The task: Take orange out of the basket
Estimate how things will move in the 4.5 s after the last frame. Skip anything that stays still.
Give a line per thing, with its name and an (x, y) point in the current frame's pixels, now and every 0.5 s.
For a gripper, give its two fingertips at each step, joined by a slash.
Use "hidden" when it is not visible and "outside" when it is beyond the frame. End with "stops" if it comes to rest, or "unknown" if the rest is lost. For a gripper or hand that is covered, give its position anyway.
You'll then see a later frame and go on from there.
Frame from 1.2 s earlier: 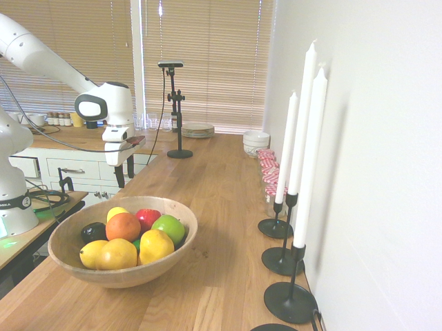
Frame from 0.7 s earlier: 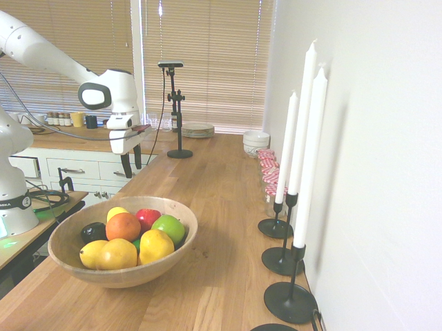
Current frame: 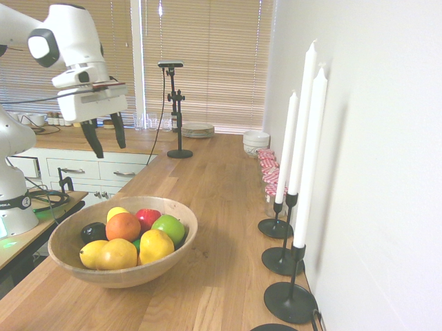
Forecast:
orange: (123, 228) (123, 228) (123, 229) (124, 229) (125, 229) (132, 209) (143, 176) (160, 147) (167, 160) (163, 186)
robot gripper: (101, 158)/(123, 148) (84, 193)/(115, 178) (90, 230)/(119, 209) (104, 238)/(130, 217) (116, 238)/(140, 219) (126, 217)/(147, 201) (139, 182)/(156, 169) (160, 150)/(170, 141) (169, 163)/(174, 155) (164, 191)/(170, 182)

